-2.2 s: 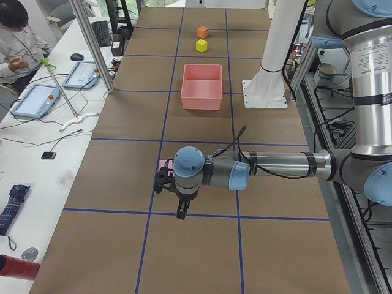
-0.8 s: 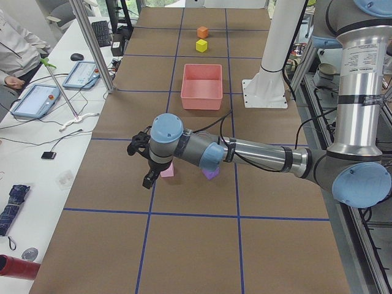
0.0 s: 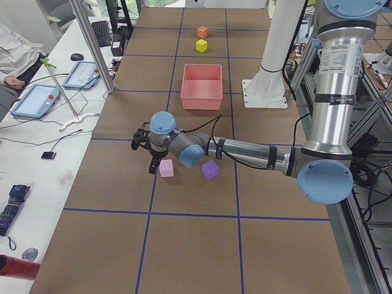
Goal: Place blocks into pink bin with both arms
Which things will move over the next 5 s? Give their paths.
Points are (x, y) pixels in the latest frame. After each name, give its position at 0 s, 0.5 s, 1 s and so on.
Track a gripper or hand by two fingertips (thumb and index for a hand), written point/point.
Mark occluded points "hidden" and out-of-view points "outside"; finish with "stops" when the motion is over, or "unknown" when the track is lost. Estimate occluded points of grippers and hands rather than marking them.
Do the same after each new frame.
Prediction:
pink block: (167, 168) (167, 168) (167, 168) (166, 163) (165, 136) (172, 107) (183, 89) (186, 91) (190, 94) stops
robot's left gripper: (154, 171)/(161, 154) (160, 170)/(163, 155) (163, 173)/(166, 158) (164, 173)/(167, 161) (163, 151)/(166, 142) (167, 108)/(169, 101) (187, 87)/(188, 80) (195, 84)/(196, 77) (189, 82)/(194, 73) (181, 87)/(188, 79) (181, 87)/(187, 79)
robot's right gripper: (196, 2)/outside (197, 2)/outside (197, 3)/outside (197, 3)/outside (197, 3)/outside (197, 3)/outside (195, 3)/outside (194, 6)/(193, 2) (194, 14)/(193, 11) (198, 28)/(194, 23) (204, 40)/(198, 35)

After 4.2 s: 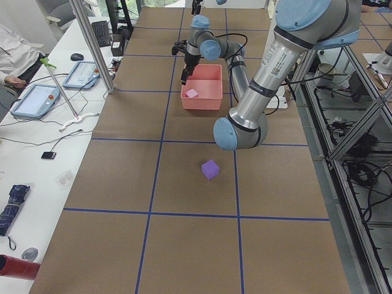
yellow block: hidden hidden hidden hidden hidden hidden hidden hidden (199, 56) (197, 80) (194, 88)
robot's left gripper: (184, 85)/(190, 76) (181, 87)/(188, 79) (181, 87)/(187, 78) (181, 87)/(187, 78) (181, 87)/(187, 79) (175, 88)/(182, 80) (162, 110)/(173, 101) (167, 142)/(179, 131) (173, 159)/(185, 147) (176, 161)/(189, 149) (187, 160)/(201, 151)
robot's right gripper: (195, 20)/(193, 15) (201, 34)/(196, 29) (205, 43)/(199, 37) (206, 46)/(199, 40) (203, 49)/(197, 44) (201, 48)/(198, 45) (198, 47)/(197, 44) (195, 47)/(196, 44) (199, 58)/(202, 53) (200, 67)/(205, 61) (197, 55)/(200, 48)

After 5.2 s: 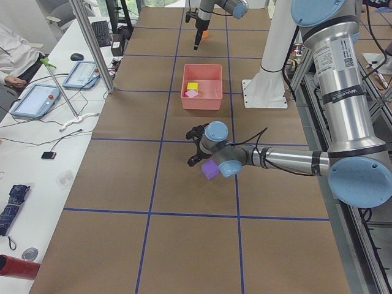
purple block: (210, 169) (211, 169) (212, 170) (211, 164) (208, 151) (205, 138) (196, 105) (199, 92) (209, 97) stops
robot's left gripper: (192, 164)/(206, 155) (201, 169)/(215, 160) (207, 171)/(220, 162) (208, 175)/(220, 165) (208, 170)/(216, 164) (203, 145)/(210, 139) (193, 108)/(199, 101) (193, 85)/(199, 76) (196, 79)/(203, 68) stops
robot's right gripper: (195, 50)/(197, 44) (194, 45)/(196, 39) (194, 45)/(195, 38) (194, 45)/(195, 38) (190, 36)/(191, 30) (184, 21)/(183, 15) (188, 16)/(185, 10) (195, 19)/(190, 14) (201, 20)/(196, 16) (201, 24)/(196, 19) (203, 30)/(198, 26)

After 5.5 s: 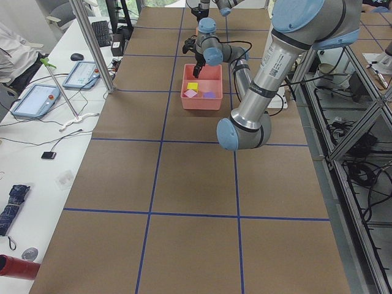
orange block: (203, 32) hidden hidden hidden (188, 36) (190, 43) (193, 56) (196, 69) (198, 77) stops
human hand on the left: outside outside outside (36, 71)/(37, 73) (36, 71)/(37, 73) (35, 71)/(37, 73) (34, 71)/(36, 73) (33, 71)/(36, 73) (31, 59)/(35, 61) (29, 32)/(33, 32) (32, 33)/(35, 32)
robot's left gripper: (197, 78)/(203, 67) (197, 78)/(203, 67) (195, 78)/(202, 68) (179, 93)/(189, 84) (163, 120)/(176, 111) (155, 153)/(169, 141) (153, 167)/(165, 152) (158, 178)/(169, 161) (158, 182)/(169, 165) (167, 194)/(177, 176) (180, 210)/(189, 190)
robot's right gripper: (205, 33)/(200, 28) (206, 34)/(200, 30) (203, 34)/(200, 31) (196, 34)/(195, 31) (189, 34)/(189, 32) (190, 45)/(193, 42) (197, 59)/(201, 54) (193, 44)/(196, 37) (181, 16)/(181, 10) (177, 1)/outside outside

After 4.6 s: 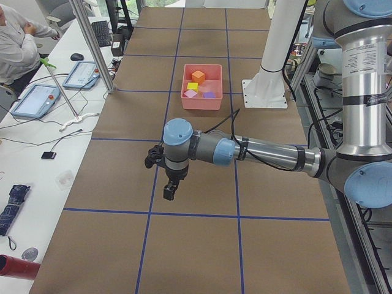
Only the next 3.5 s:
human hand on the left: (28, 24)/(32, 23) (33, 36)/(37, 36) (37, 48)/(42, 48) (37, 63)/(41, 65) (37, 66)/(40, 67) (37, 67)/(40, 69) outside outside
robot's left gripper: (171, 198)/(181, 180) (183, 213)/(191, 192) (189, 217)/(194, 194) (187, 215)/(191, 192) (184, 214)/(189, 191) stops
robot's right gripper: outside outside outside stops

